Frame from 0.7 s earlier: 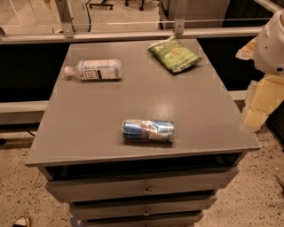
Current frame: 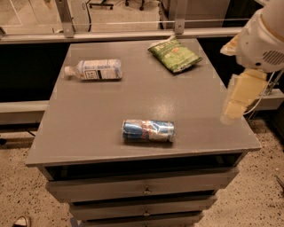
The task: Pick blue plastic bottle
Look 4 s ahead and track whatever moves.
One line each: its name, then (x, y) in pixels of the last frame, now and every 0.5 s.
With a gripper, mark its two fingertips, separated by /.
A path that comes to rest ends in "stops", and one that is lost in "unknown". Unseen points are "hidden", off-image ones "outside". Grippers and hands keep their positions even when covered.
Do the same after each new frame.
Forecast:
clear plastic bottle with blue label: (94, 70) (94, 70) (94, 70) (94, 70) (94, 70) (94, 70) (94, 70) (94, 67) (95, 58)
robot gripper: (226, 121)/(221, 51) (186, 102)/(185, 50) (146, 83)/(149, 49) (122, 81)/(129, 52) (97, 79)/(110, 55) (88, 80)/(100, 59) (88, 78)/(97, 60) (91, 74)/(97, 57) (94, 66)/(100, 47)

